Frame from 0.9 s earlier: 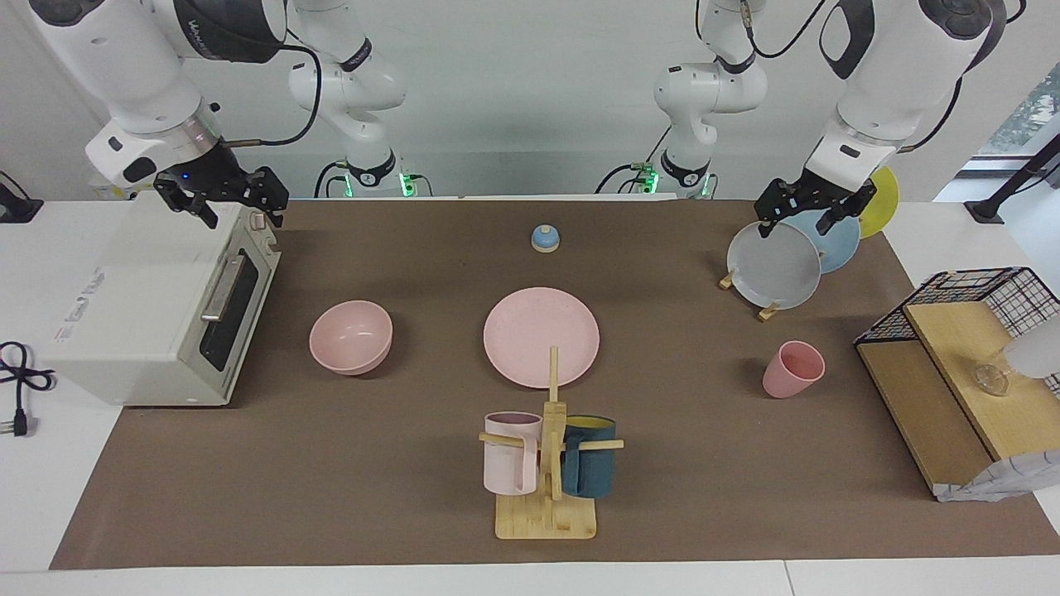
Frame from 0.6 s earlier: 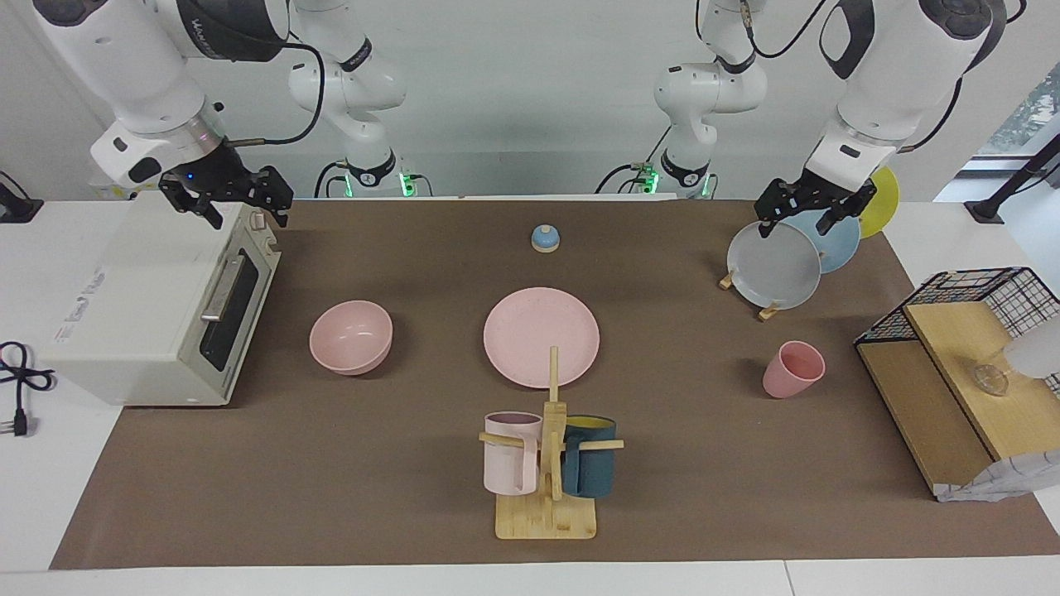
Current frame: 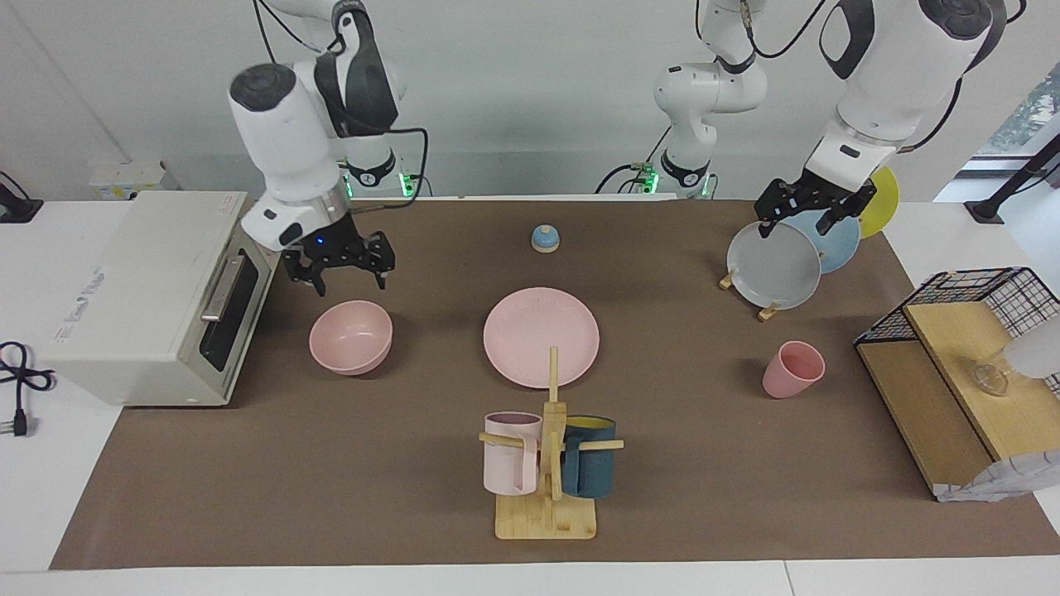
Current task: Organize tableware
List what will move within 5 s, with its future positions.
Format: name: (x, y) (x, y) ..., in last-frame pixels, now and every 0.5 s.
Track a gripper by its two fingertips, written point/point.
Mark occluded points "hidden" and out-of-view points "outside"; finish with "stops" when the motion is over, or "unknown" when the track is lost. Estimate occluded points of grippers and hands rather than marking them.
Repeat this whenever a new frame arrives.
pink bowl: (351, 338) (351, 338) (359, 341) (407, 317) (498, 320) (537, 320) stops
robot's left gripper: (766, 234)/(819, 231) (770, 234)/(823, 231) (770, 234)/(823, 231) (770, 234)/(823, 231) (770, 234)/(823, 231) (770, 234)/(823, 231) (770, 234)/(823, 231) (770, 234)/(823, 231) (771, 250)/(822, 245) (773, 344)/(819, 338) (764, 364)/(808, 358)
robot's right gripper: (325, 294)/(380, 288) (379, 339)/(424, 334) (396, 341)/(405, 340) (446, 315)/(448, 314) (571, 314)/(573, 314) (572, 323)/(574, 323) (524, 315)/(562, 316) (291, 258)/(353, 253) (231, 249)/(290, 245) stops

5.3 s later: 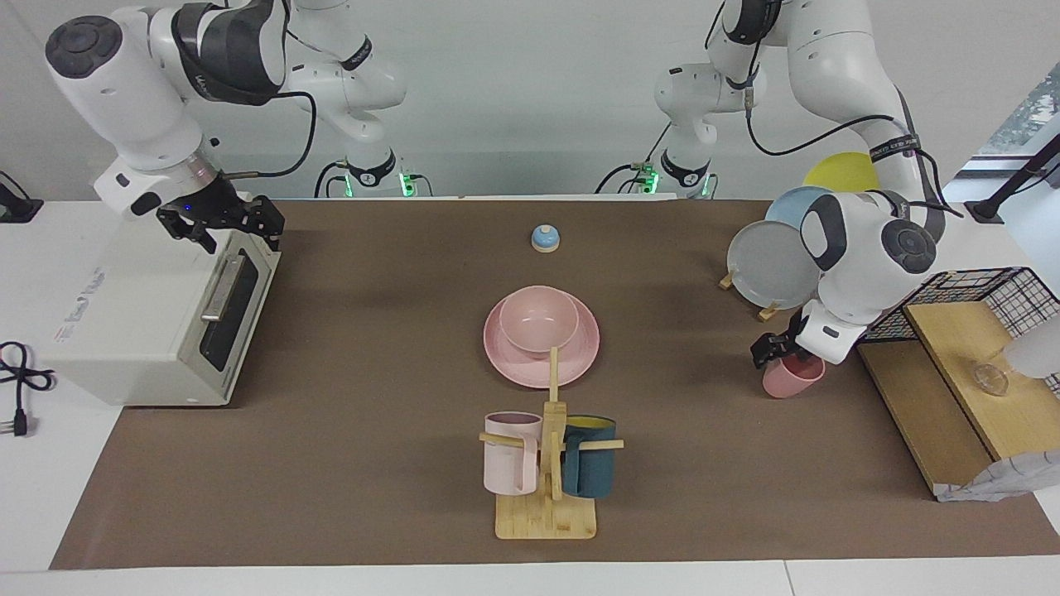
pink cup: (793, 369) (787, 359) (716, 326) (583, 302) (552, 312) (546, 315) stops
robot's left gripper: (759, 366)/(799, 360) (778, 369)/(781, 368) (709, 322)/(711, 322) (542, 302)/(544, 302) (536, 319)/(538, 318) (528, 322)/(530, 321) (527, 323)/(552, 312) (678, 278)/(725, 262) (798, 242)/(848, 234) (773, 239)/(825, 234) (765, 232)/(818, 228)

